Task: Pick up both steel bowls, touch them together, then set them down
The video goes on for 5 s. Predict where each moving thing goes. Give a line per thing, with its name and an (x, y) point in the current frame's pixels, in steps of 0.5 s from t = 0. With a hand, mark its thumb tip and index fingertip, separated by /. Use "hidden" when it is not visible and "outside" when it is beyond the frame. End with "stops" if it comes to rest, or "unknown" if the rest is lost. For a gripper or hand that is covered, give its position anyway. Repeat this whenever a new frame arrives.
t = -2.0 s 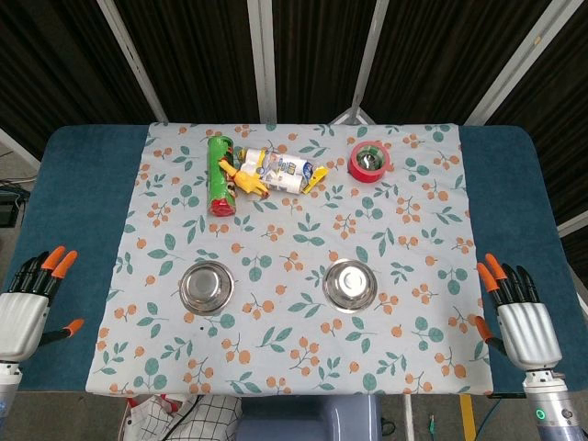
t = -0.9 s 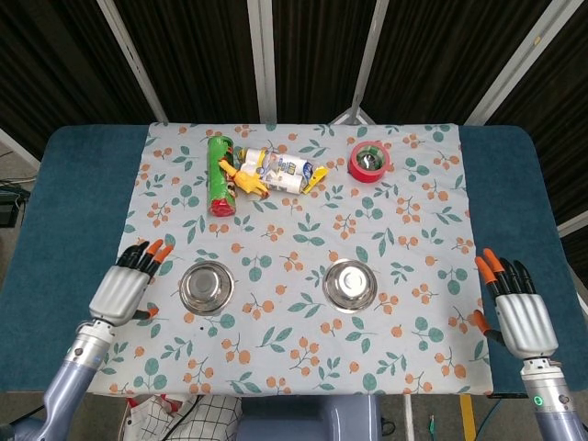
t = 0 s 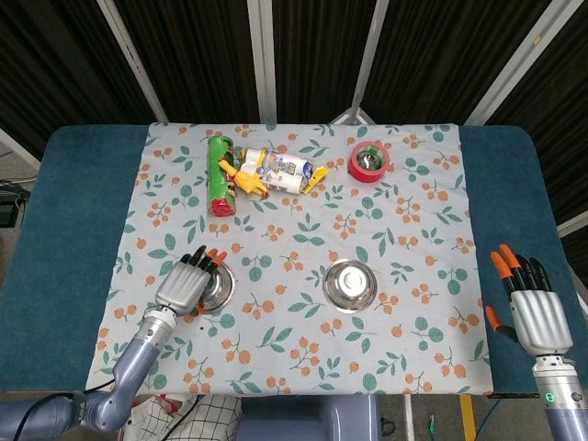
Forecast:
steel bowl: (208, 287) (210, 284) (210, 281) (206, 268) (189, 249) (175, 236) (170, 233) (167, 233) stops
left robot hand: (204, 310)/(226, 253) (208, 307)/(227, 258) (207, 304)/(225, 258) (199, 292)/(219, 245) (182, 276)/(200, 225) (170, 264)/(186, 211) (166, 260)/(180, 207) (162, 259)/(177, 207) stops
right robot hand: (487, 307)/(492, 253) (488, 307)/(494, 253) (488, 307)/(493, 253) (470, 306)/(469, 254) (428, 309)/(415, 258) (387, 311)/(366, 261) (364, 313)/(341, 263) (356, 313)/(331, 264) stops

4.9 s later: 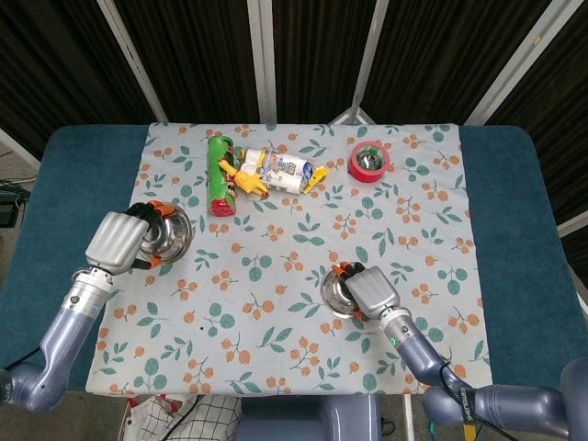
steel bowl: (164, 233) (166, 233) (186, 227) (211, 221) (236, 224) (250, 231) (257, 240) (271, 244) (268, 245) (273, 245) (278, 247)
steel bowl: (345, 291) (346, 281) (358, 246) (367, 221) (352, 219) (325, 235) (302, 248) (295, 253) (313, 241) (308, 250) (296, 262)
left robot hand: (159, 260)/(174, 209) (163, 260)/(177, 209) (180, 255)/(196, 203) (204, 251)/(220, 199) (228, 254)/(246, 204) (241, 261)/(260, 213) (246, 269)/(266, 222) (258, 270)/(279, 224) (256, 272)/(278, 226) (260, 271)/(284, 226) (263, 271)/(288, 227)
right robot hand: (356, 313)/(333, 266) (356, 305)/(338, 255) (361, 271)/(360, 217) (365, 243)/(372, 194) (350, 238)/(357, 195) (325, 255)/(330, 212) (304, 268)/(309, 224) (297, 274)/(303, 229) (316, 262)/(326, 221) (312, 272)/(318, 229) (299, 285)/(306, 238)

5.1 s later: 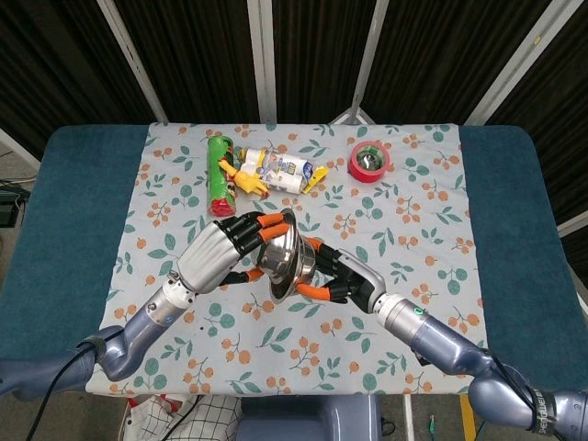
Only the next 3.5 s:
steel bowl: (278, 247) (266, 251) (222, 248) (202, 264) (198, 270) (200, 273) (205, 275) (205, 275)
steel bowl: (293, 264) (324, 243) (369, 238) (379, 253) (377, 265) (369, 273) (361, 277) (361, 277)
left robot hand: (263, 271)/(288, 227) (253, 277)/(278, 232) (211, 273)/(236, 226) (191, 289)/(218, 244) (188, 293)/(215, 251) (194, 296)/(220, 247) (192, 299)/(208, 239) (175, 299)/(183, 233)
right robot hand: (297, 288)/(304, 240) (328, 267)/(336, 220) (373, 265)/(371, 209) (390, 277)/(372, 232) (386, 288)/(367, 247) (374, 301)/(357, 254) (374, 305)/(362, 257) (390, 298)/(378, 247)

